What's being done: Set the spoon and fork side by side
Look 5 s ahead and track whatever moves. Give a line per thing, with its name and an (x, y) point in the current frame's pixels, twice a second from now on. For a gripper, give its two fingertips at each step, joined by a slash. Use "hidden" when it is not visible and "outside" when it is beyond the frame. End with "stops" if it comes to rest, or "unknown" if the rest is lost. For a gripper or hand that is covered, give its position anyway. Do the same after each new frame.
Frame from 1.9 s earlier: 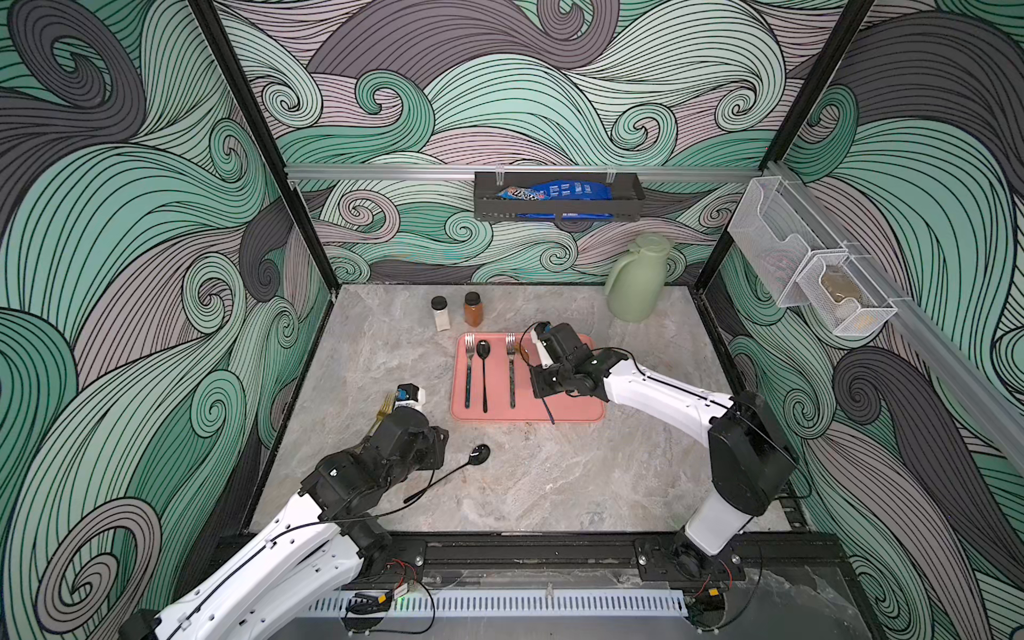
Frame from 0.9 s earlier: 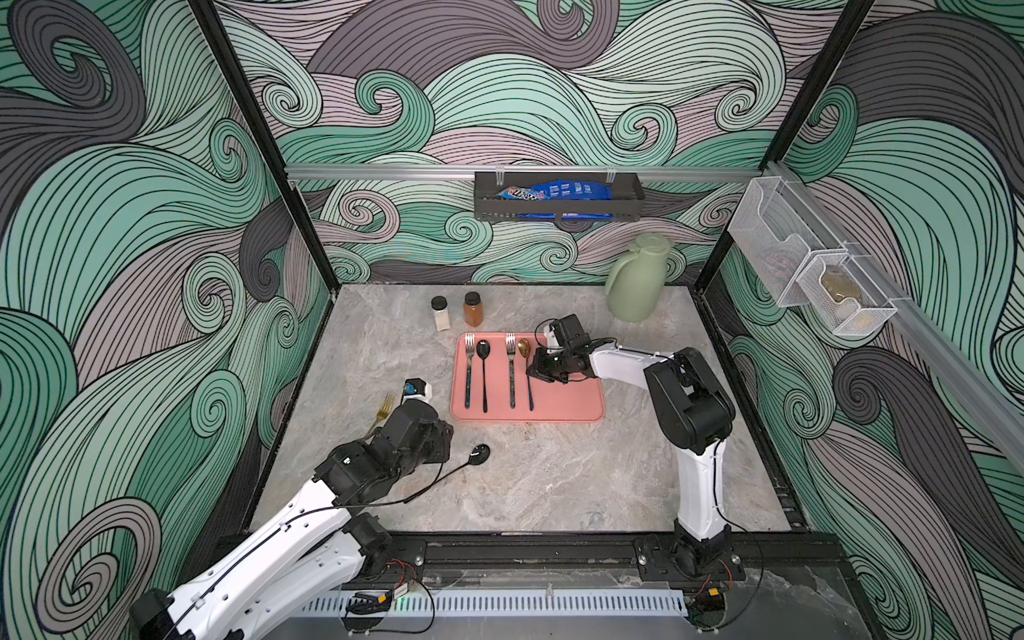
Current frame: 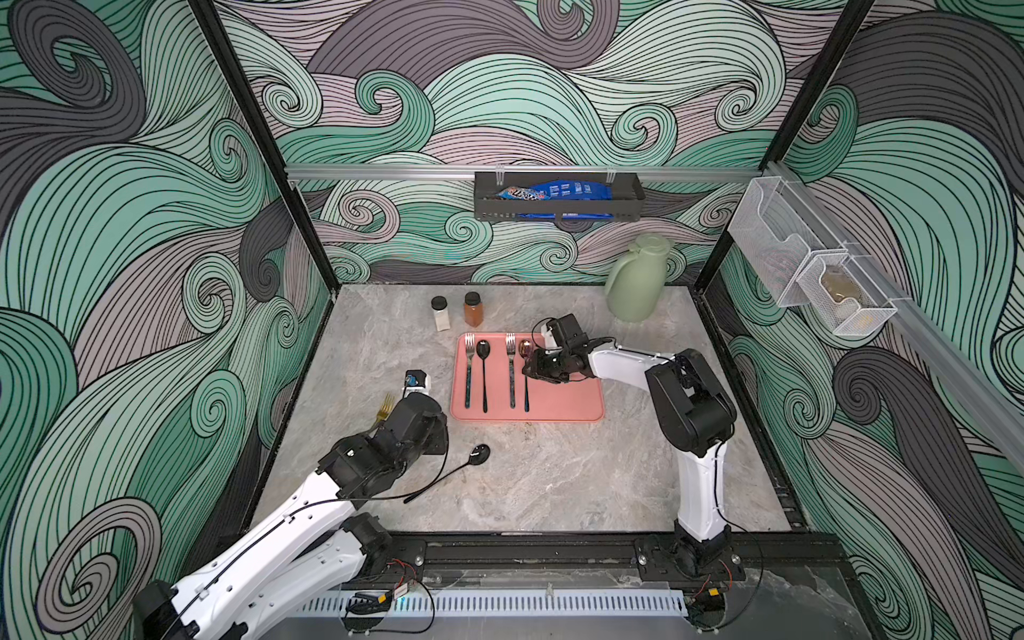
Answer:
gold fork: (370, 430) hidden (370, 430) (380, 436) (410, 447) (416, 452) (416, 451) (416, 446) (452, 411) (508, 380) (547, 367)
left gripper: (406, 416)/(442, 422) (378, 415)/(412, 420) (365, 418)/(394, 419) (377, 423)/(406, 418) (409, 436)/(439, 431) (408, 452)/(427, 448) (409, 451)/(423, 450) (410, 448)/(422, 446) (446, 413)/(457, 412) (501, 381)/(513, 381) (541, 370)/(551, 370)
right gripper: (522, 373)/(526, 366) (532, 373)/(534, 366) (531, 378)/(532, 372) (530, 375)/(531, 370) (531, 374)/(533, 370) (533, 376)/(534, 371) (533, 375)/(534, 370) (534, 373)/(536, 368) (571, 366)/(574, 361) (612, 366)/(615, 360) (630, 369)/(633, 364)

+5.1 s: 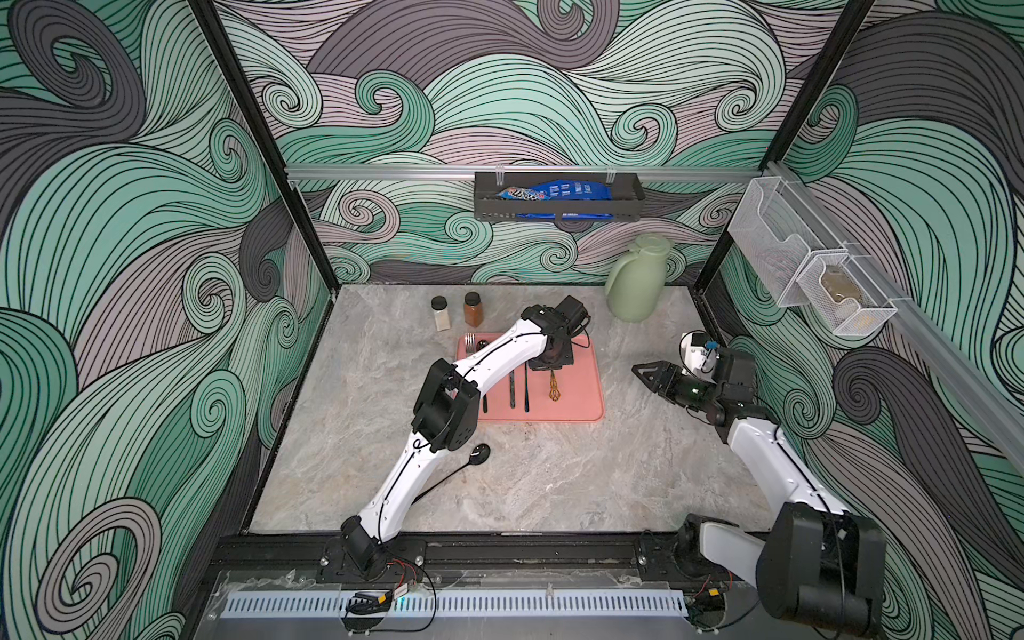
long black spoon: (451, 474) (451, 474) (451, 474) (451, 474) (451, 474) (453, 476) (473, 486) (506, 477) stops
left gripper: (547, 368)/(557, 368) (550, 373)/(560, 373) (543, 378)/(558, 378) (495, 400)/(517, 401) (435, 472)/(457, 478) (439, 484)/(457, 489) (467, 492)/(480, 494) (494, 484)/(508, 480) (452, 473)/(470, 480) (434, 467)/(455, 479) (439, 466)/(458, 478)
right gripper: (632, 370)/(635, 365) (632, 370)/(635, 365) (621, 374)/(622, 369) (584, 385)/(585, 380) (539, 423)/(542, 416) (537, 424)/(541, 418) (537, 428)/(540, 422) (538, 449)/(542, 441) (507, 475)/(517, 463) (496, 487)/(507, 474) (501, 484)/(509, 475)

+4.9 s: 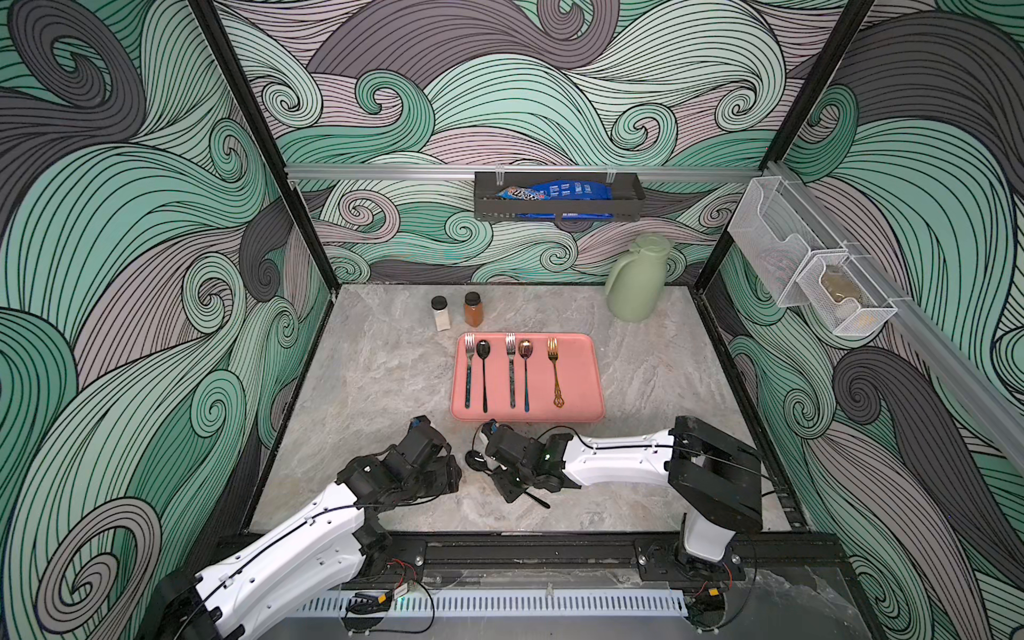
long black spoon: (506, 478) (504, 478) (532, 416) (576, 372) (577, 373) (572, 374) stops
left gripper: (438, 466)/(458, 478) (440, 466)/(459, 478) (440, 466)/(459, 478) (443, 467)/(462, 478) (446, 466)/(465, 477) (446, 466)/(466, 477) (447, 465)/(466, 476) (448, 461)/(467, 472) (447, 457)/(467, 468) (428, 425)/(460, 434) (366, 388)/(428, 387)
right gripper: (501, 485)/(509, 475) (501, 482)/(509, 477) (530, 422)/(538, 418) (572, 376)/(581, 372) (571, 374)/(580, 371) (568, 373)/(576, 369) (566, 371)/(573, 367) (564, 372)/(572, 368) (562, 376)/(570, 372) (572, 370)/(583, 357) (602, 371)/(646, 364)

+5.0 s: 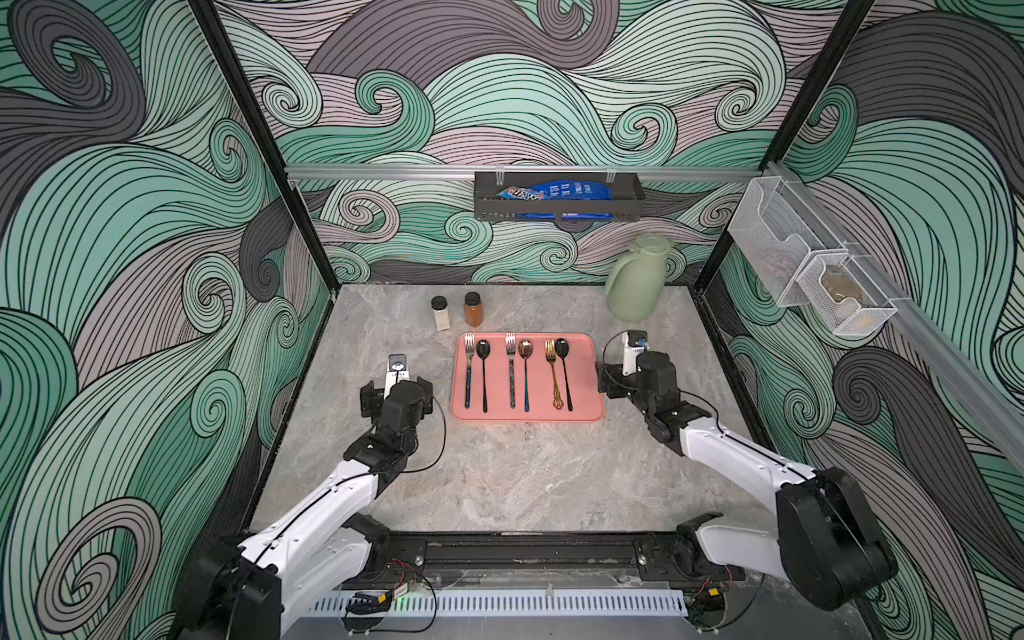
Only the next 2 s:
left gripper: (366, 389)/(429, 387) (362, 382)/(416, 378) (364, 375)/(418, 369) stops
right gripper: (600, 371)/(643, 363) (627, 373)/(680, 379) (626, 364)/(680, 370) stops

